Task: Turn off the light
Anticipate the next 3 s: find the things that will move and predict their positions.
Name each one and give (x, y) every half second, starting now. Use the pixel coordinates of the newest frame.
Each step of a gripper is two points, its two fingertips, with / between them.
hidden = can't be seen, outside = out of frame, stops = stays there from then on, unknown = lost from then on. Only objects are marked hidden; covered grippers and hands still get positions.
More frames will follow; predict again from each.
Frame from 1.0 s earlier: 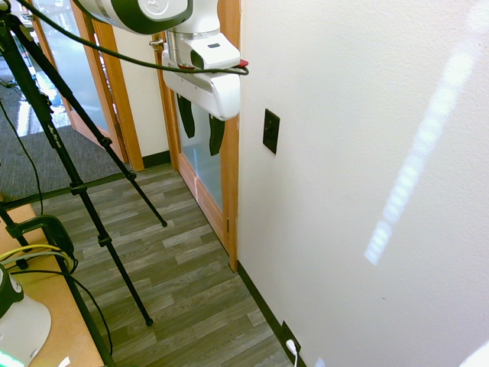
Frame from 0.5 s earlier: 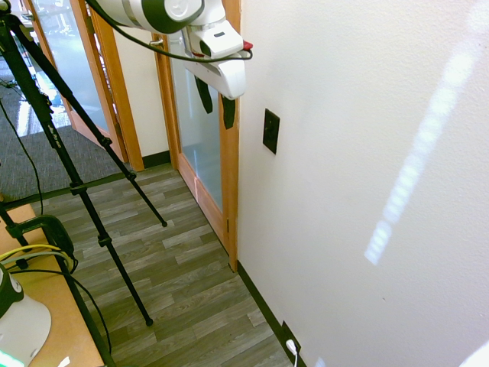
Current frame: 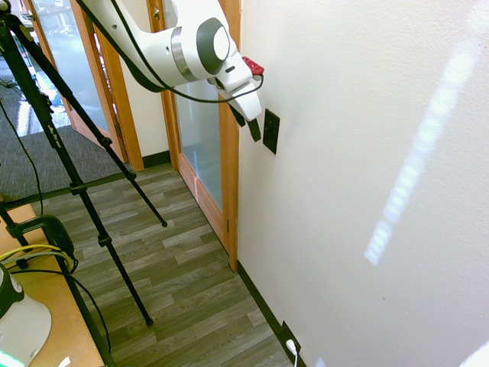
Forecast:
gripper: (256, 137)/(243, 125) (269, 131)/(256, 120) (273, 129)/(262, 119) (268, 126)/(263, 122) (269, 126)/(268, 126) (267, 132)/(267, 132) (267, 133)/(266, 133)

